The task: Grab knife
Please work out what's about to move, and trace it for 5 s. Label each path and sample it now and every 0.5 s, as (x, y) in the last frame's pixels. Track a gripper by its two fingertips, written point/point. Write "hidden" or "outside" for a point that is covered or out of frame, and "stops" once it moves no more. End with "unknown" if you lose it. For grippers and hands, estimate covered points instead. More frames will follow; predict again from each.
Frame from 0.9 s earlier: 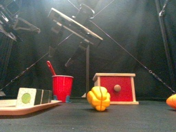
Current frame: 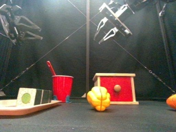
left gripper: (41, 30)/(42, 39) (43, 32)/(42, 40) (45, 34)/(42, 41) (47, 36)/(42, 42) (48, 43)/(44, 47) (49, 50)/(46, 51) (49, 52)/(45, 54) (50, 54)/(47, 56) (51, 56)/(47, 58) (51, 59)/(47, 62) (52, 63)/(47, 68)
right gripper: (94, 40)/(99, 44) (104, 41)/(108, 44) (114, 43)/(117, 45) (124, 44)/(125, 45) (125, 45)/(126, 47) (125, 47)/(127, 48) (125, 47)/(127, 48) (126, 47)/(127, 49) (126, 48)/(127, 49) stops

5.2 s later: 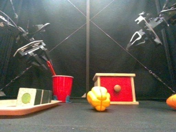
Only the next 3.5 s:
left gripper: (53, 65)/(47, 69) (53, 65)/(49, 67) (54, 64)/(50, 65) (52, 64)/(49, 65) (53, 64)/(48, 65) (53, 66)/(49, 66) (51, 65)/(49, 66) (49, 63)/(47, 64)

